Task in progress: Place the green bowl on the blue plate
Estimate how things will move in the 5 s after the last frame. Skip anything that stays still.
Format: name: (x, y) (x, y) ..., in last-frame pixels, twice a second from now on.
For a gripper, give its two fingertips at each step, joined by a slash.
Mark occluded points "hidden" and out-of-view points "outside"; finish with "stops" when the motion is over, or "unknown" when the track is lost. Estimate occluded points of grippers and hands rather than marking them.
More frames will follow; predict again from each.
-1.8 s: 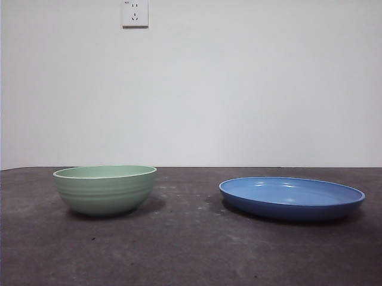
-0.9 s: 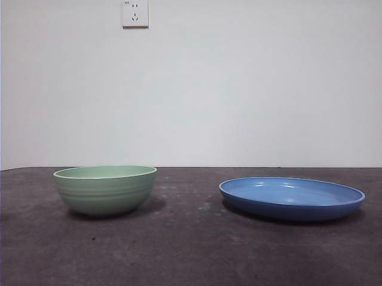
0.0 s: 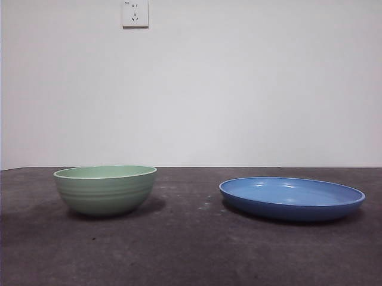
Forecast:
green bowl: (105, 190) (105, 190) (105, 190) (105, 190) (105, 190) (105, 190) (105, 190) (103, 190) (147, 140) (223, 119) (264, 149)
left gripper: outside outside (0, 53)/(3, 15) (1, 57)/(20, 21) (22, 84)/(66, 62) (44, 169)/(87, 164) (53, 181)/(76, 177) (60, 182)/(70, 182) (106, 130)/(113, 132) (179, 113)/(186, 115) (219, 144)/(226, 145)

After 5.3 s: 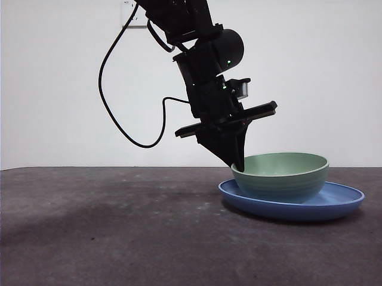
green bowl: (281, 178) (289, 182) stops
left gripper: (236, 170)/(242, 172) (234, 178)/(252, 173) (207, 92)/(227, 85) (159, 13)/(178, 2) (112, 17)/(131, 2) (97, 44)/(112, 17) (99, 62)/(111, 29) stops
right gripper: outside outside outside outside outside outside outside outside outside (361, 146)/(381, 159) (346, 178)/(373, 190)

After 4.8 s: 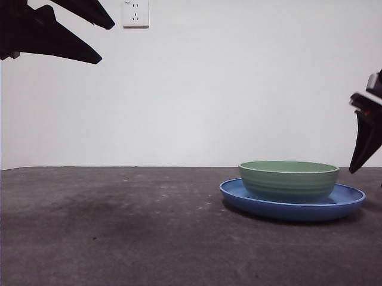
green bowl: (289, 182) (289, 182) (288, 181) (285, 174) (278, 142) (236, 137) (196, 145) (186, 165) (184, 180) (187, 184) (187, 184)
blue plate: (292, 199) (292, 199) (292, 199) (289, 192) (278, 158) (235, 154) (196, 163) (186, 182) (184, 197) (187, 201) (188, 201)
right gripper: (351, 173)/(381, 186) (339, 187)/(360, 196) (347, 198)/(353, 200) (342, 186)/(348, 188) (331, 158)/(337, 160) (291, 153)/(296, 156) (255, 161)/(260, 163) (244, 179)/(249, 182) (243, 193)/(248, 195) (243, 195)/(255, 202) (241, 169)/(260, 179)

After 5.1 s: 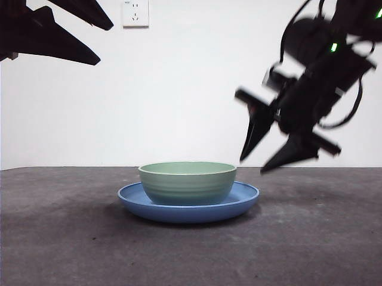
left gripper: (98, 63)/(111, 28) (98, 63)/(111, 28) (98, 63)/(111, 28) (98, 63)/(111, 28) (98, 63)/(111, 28) (101, 55)/(108, 36) (103, 49)/(106, 42) (101, 47)/(105, 40) (90, 34)/(94, 27) outside outside
right gripper: (241, 161)/(261, 173) (261, 86)/(282, 99) (275, 58)/(297, 76) (278, 61)/(300, 82) (276, 61)/(297, 82) (282, 67)/(293, 78) (285, 70)/(291, 75) stops

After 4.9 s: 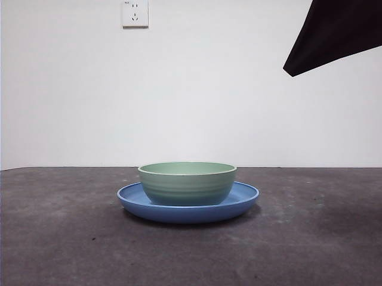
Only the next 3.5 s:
right gripper: (285, 70)/(291, 75) (285, 70)/(291, 75) (285, 70)/(291, 75) (285, 70)/(291, 75) (285, 70)/(291, 75) (307, 50)/(312, 54) outside outside

